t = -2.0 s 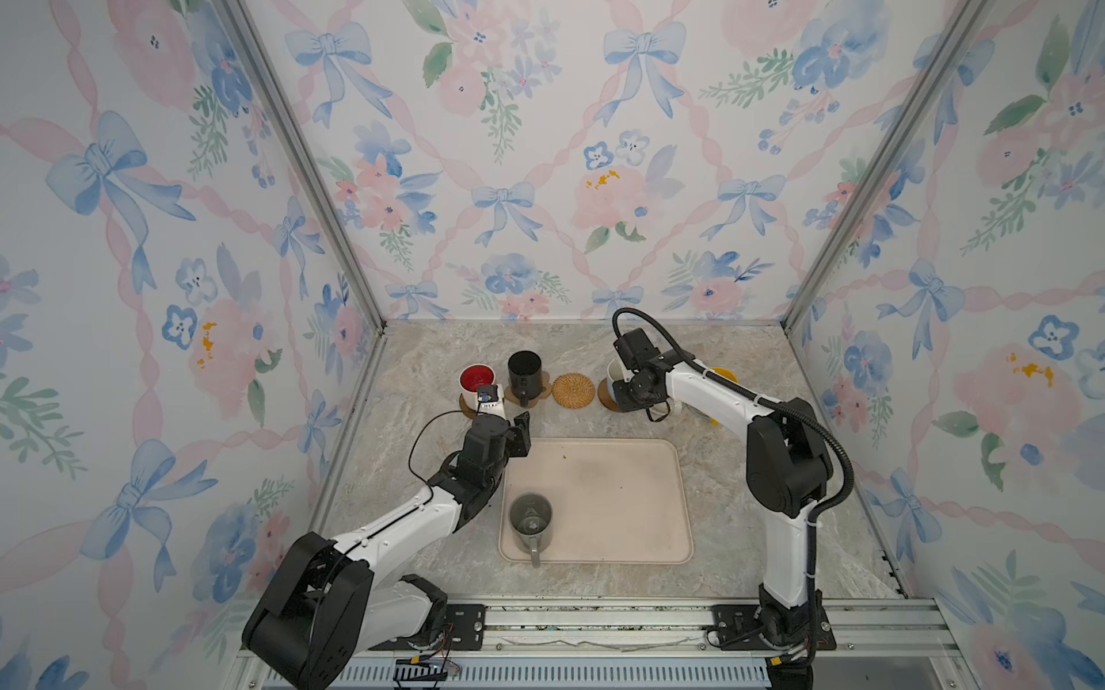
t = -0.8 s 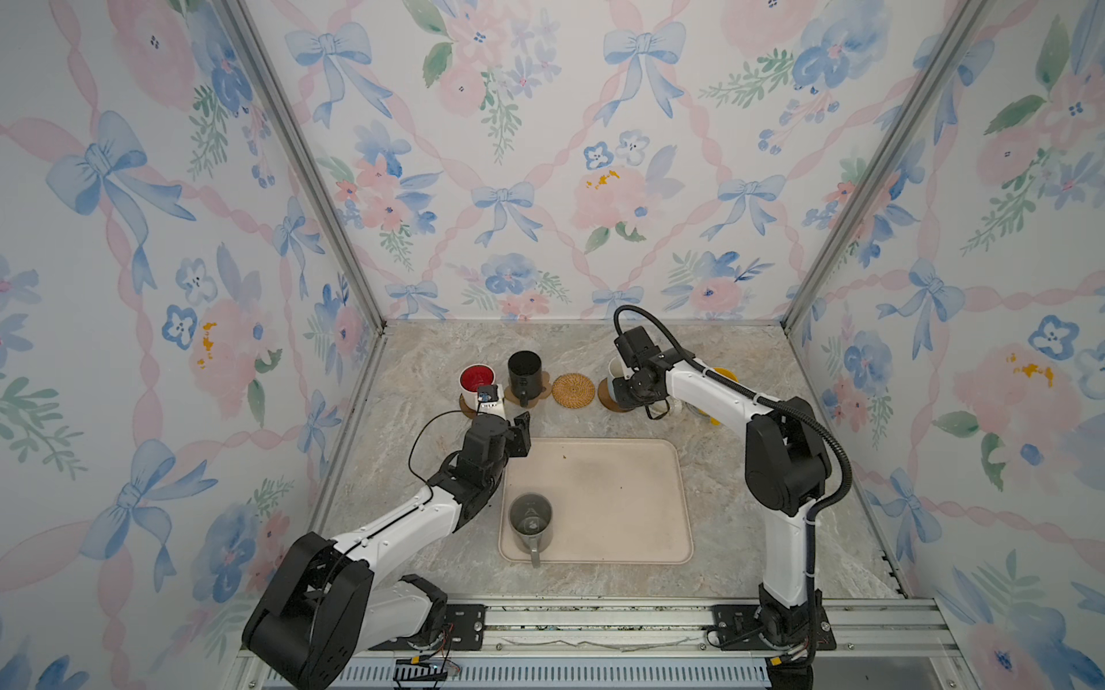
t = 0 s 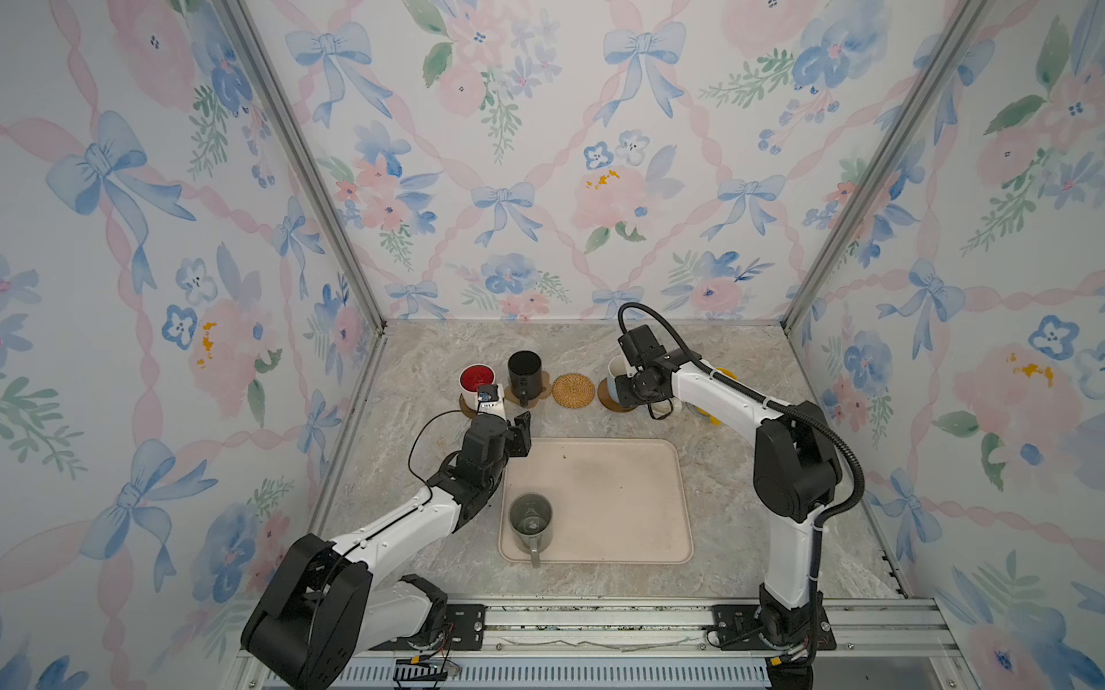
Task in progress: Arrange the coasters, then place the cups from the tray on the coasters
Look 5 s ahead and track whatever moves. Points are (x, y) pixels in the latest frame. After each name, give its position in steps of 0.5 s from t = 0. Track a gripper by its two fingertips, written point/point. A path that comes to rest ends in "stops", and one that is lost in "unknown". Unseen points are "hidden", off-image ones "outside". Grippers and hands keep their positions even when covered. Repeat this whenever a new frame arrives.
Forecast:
robot's left gripper: (502, 417)/(527, 415) (505, 417)/(529, 416) (541, 416)/(567, 421) (549, 459)/(569, 468) (540, 505)/(555, 509) (523, 535)/(536, 537) (521, 547)/(536, 548) (520, 546)/(538, 548) (523, 535)/(542, 538) (521, 524)/(542, 530) (523, 524)/(540, 528)
robot's right gripper: (621, 396)/(640, 392) (631, 378)/(658, 375) (644, 372)/(674, 373) (648, 378)/(677, 381) (650, 381)/(679, 384) (648, 381)/(677, 384) (646, 382)/(674, 386) (642, 385)/(670, 388) (641, 387)/(668, 391) stops

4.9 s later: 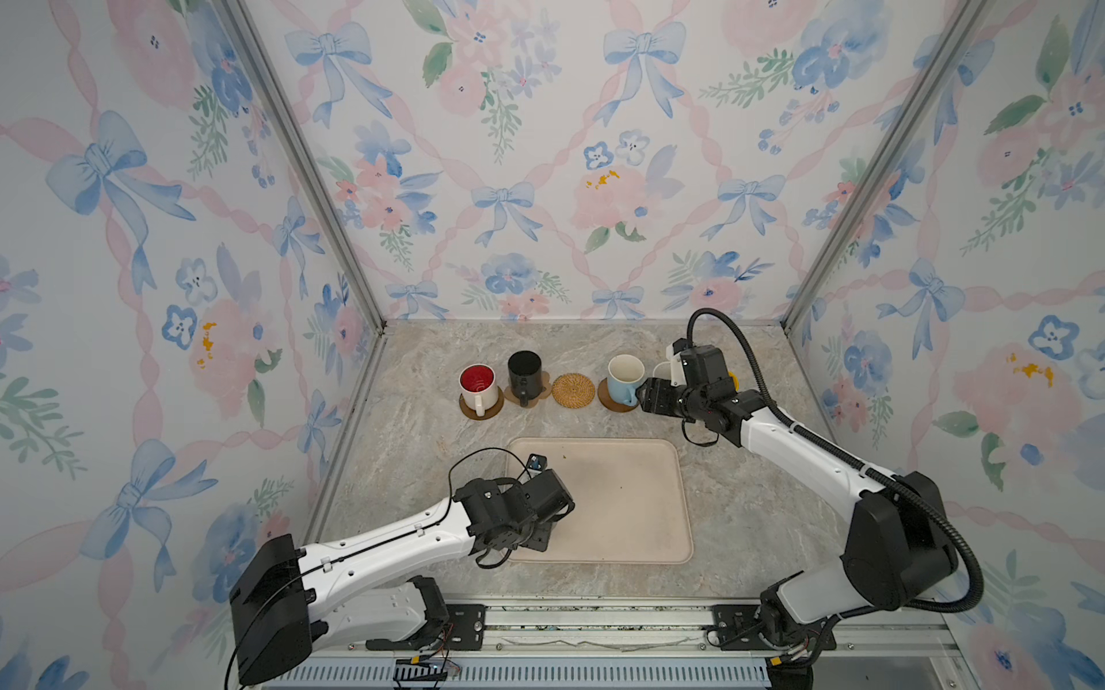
robot's left gripper: (523, 523)/(541, 527) (522, 529)/(537, 533) (524, 529)/(536, 532) (528, 530)/(533, 531) (534, 521)/(539, 522) (539, 502)/(543, 503) (548, 471)/(552, 472) (558, 443)/(562, 444) (569, 413)/(573, 414) (569, 398)/(573, 399) (567, 397)/(571, 398)

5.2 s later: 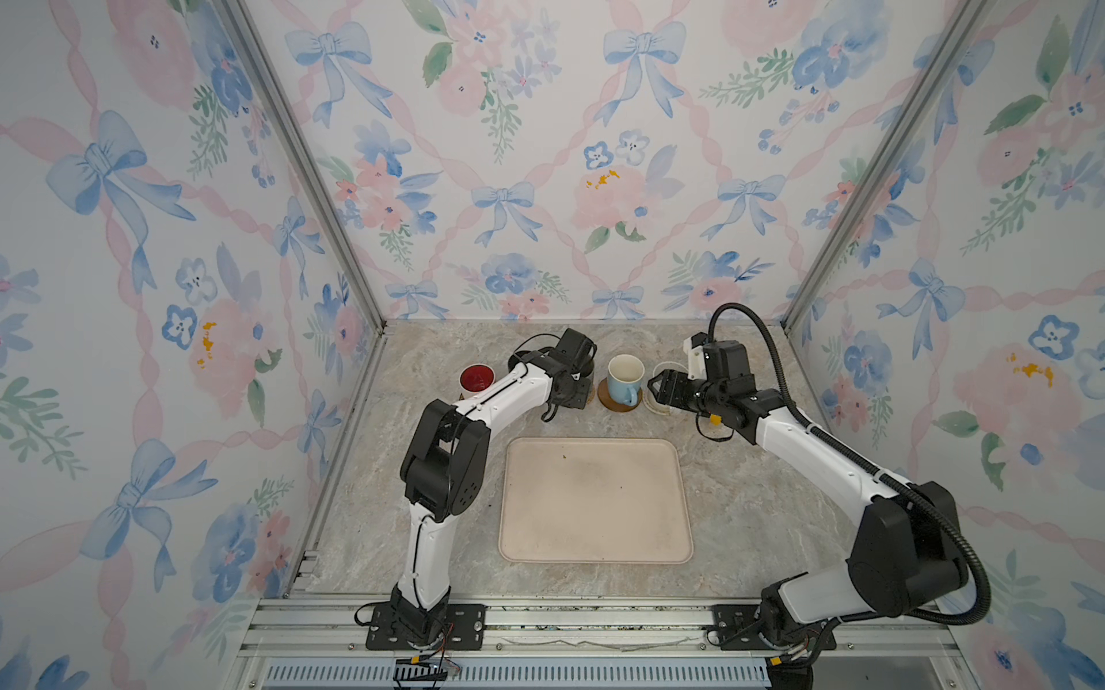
robot's left gripper: (569, 395)/(573, 396) (567, 395)/(570, 396) (565, 395)/(569, 396) (566, 395)/(569, 396) (566, 394)/(570, 395) (566, 394)/(570, 395) (566, 395)/(570, 396) (565, 391)/(575, 393) (561, 389)/(580, 393) (559, 381)/(586, 387) (565, 371)/(597, 379)

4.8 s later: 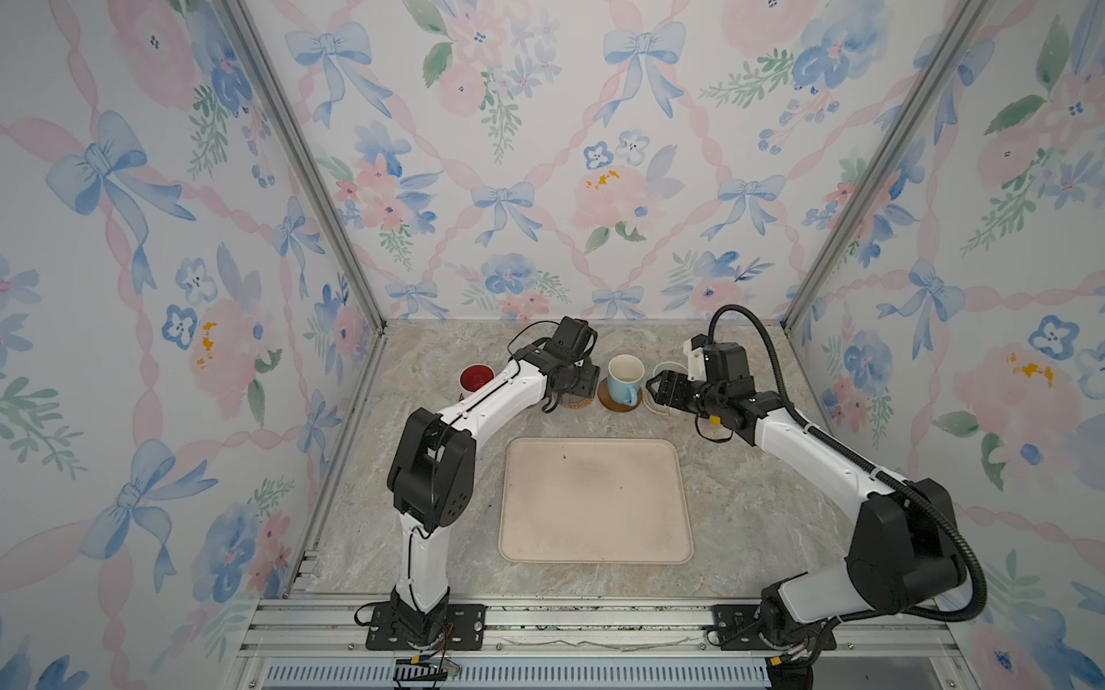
robot's left gripper: (564, 376)/(594, 383) (564, 368)/(598, 377) (547, 387)/(589, 403) (517, 393)/(561, 408) (480, 404)/(525, 413) (437, 417)/(484, 415) (420, 425)/(466, 420) (423, 428)/(468, 425) (429, 432)/(474, 433) (442, 430)/(486, 437) (444, 430)/(487, 438)
robot's right gripper: (648, 384)/(674, 391) (650, 381)/(679, 388) (651, 380)/(684, 388) (660, 378)/(695, 386) (685, 386)/(726, 388) (708, 405)/(756, 401) (735, 419)/(780, 422) (725, 417)/(765, 420) (721, 416)/(761, 419) (704, 412)/(742, 411) (703, 414)/(741, 413)

